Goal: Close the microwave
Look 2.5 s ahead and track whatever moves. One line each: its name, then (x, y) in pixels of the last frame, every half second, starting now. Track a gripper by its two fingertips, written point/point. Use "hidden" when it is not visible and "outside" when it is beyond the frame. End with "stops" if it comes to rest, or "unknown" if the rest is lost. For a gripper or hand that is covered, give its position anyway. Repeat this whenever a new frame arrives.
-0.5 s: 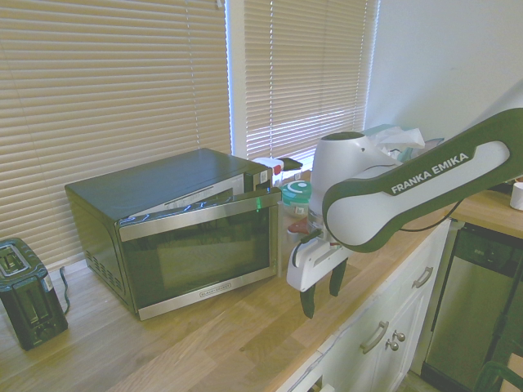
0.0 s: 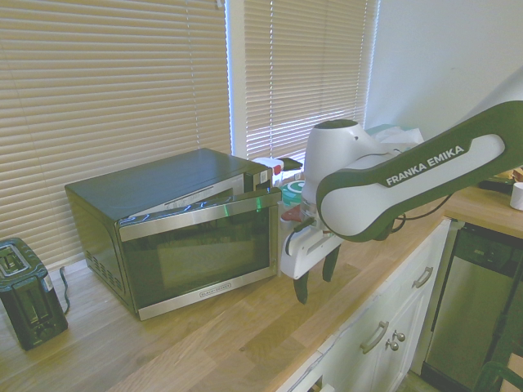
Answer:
microwave door: (207, 251) (207, 251) (207, 251) (201, 245) (197, 239) (197, 238)
robot gripper: (303, 303)/(328, 281) (278, 281)/(303, 260) (253, 259)/(279, 239) (234, 233)/(259, 215) (223, 219)/(247, 204) (222, 217)/(247, 203)

